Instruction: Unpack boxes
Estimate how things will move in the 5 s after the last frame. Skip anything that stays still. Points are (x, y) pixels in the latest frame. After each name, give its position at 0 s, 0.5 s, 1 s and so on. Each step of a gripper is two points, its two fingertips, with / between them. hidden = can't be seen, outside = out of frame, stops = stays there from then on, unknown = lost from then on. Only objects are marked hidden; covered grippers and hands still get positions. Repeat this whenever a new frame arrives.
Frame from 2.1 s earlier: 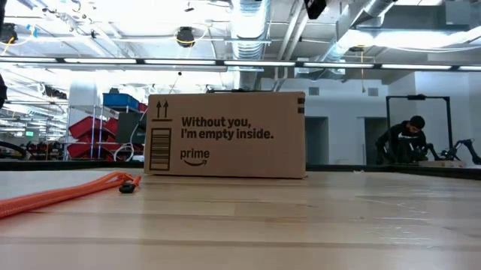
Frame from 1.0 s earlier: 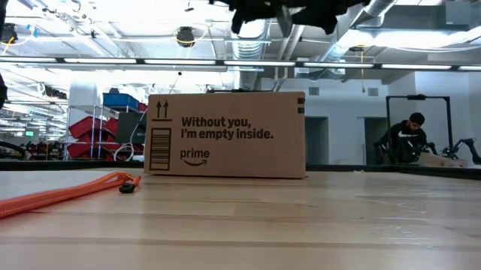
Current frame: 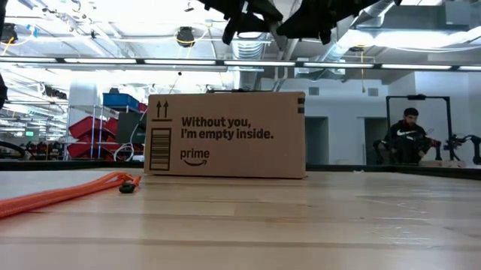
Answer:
grey box cutter: (275, 24) (278, 17) (280, 8) (279, 14) (263, 40) (271, 38) (279, 36) (281, 36) (291, 35) (305, 49) (308, 54)
left gripper: (273, 29)/(283, 17) (273, 33)/(280, 19) (280, 11)/(285, 1) (275, 9)/(279, 5) (271, 34)/(266, 26) (275, 34)/(275, 26) (280, 34)/(285, 25) (280, 35)/(286, 25) (271, 50)/(276, 38) (263, 43)/(265, 31) (260, 42)/(260, 32)
right gripper: (279, 34)/(276, 29) (285, 29)/(283, 25) (289, 14)/(287, 11) (294, 18)/(292, 12) (303, 31)/(300, 22) (290, 39)/(294, 33) (277, 47)/(287, 44) (273, 46)/(284, 43) (285, 44)/(294, 40) (302, 62)/(310, 55) (306, 69)/(311, 60)

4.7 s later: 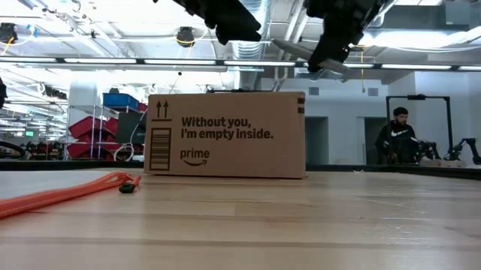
grey box cutter: (310, 56) (307, 52) (298, 39) (294, 26) (297, 28) (290, 33) (291, 19) (292, 14) (292, 15) (286, 19) (277, 24)
left gripper: (261, 38)/(261, 26) (259, 44)/(260, 35) (269, 27)/(269, 17) (272, 20)/(271, 9) (274, 14)/(274, 4) (273, 11)/(277, 5) (271, 16)/(271, 6) (274, 13)/(272, 3) (274, 9)/(273, 0) (269, 13)/(269, 4) (262, 21)/(264, 10)
right gripper: (310, 71)/(316, 63) (304, 67)/(308, 59) (295, 59)/(295, 47) (289, 46)/(290, 33) (292, 47)/(293, 35) (286, 53)/(287, 40) (280, 36)/(282, 22) (280, 31)/(282, 17) (282, 34)/(284, 20) (293, 32)/(295, 21) (313, 29)/(312, 22)

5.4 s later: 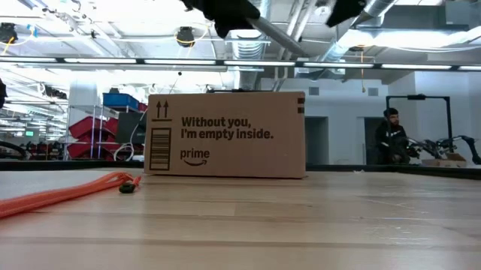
grey box cutter: (269, 29) (275, 1) hidden hidden hidden hidden hidden hidden hidden hidden hidden
left gripper: (256, 27)/(260, 14) (265, 7)/(266, 0) (268, 2)/(268, 0) (262, 0)/(262, 0) (264, 0)/(263, 0) (266, 0)/(264, 0) (265, 0)/(263, 0) (260, 0)/(259, 0) outside outside (253, 4)/(252, 0)
right gripper: (328, 26)/(326, 22) (321, 11)/(323, 8) (294, 2)/(297, 0) (278, 0)/(282, 0) (277, 0)/(280, 0) (275, 1)/(279, 0) (274, 1)/(278, 0) (274, 1)/(278, 0) outside outside outside

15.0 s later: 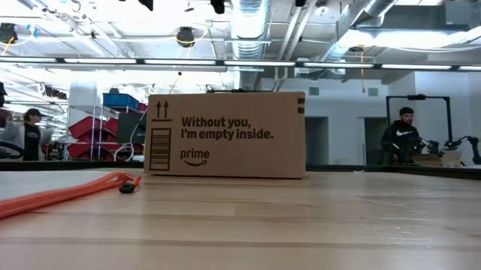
grey box cutter: hidden hidden hidden hidden hidden hidden hidden hidden (332, 41) (331, 58) (329, 74)
left gripper: outside outside outside outside outside outside outside outside (245, 17)/(244, 15) (250, 44)/(250, 42) (255, 70)/(256, 68)
right gripper: outside outside outside outside outside outside outside outside (337, 40)/(334, 31) (334, 56)/(330, 49) (331, 73)/(327, 68)

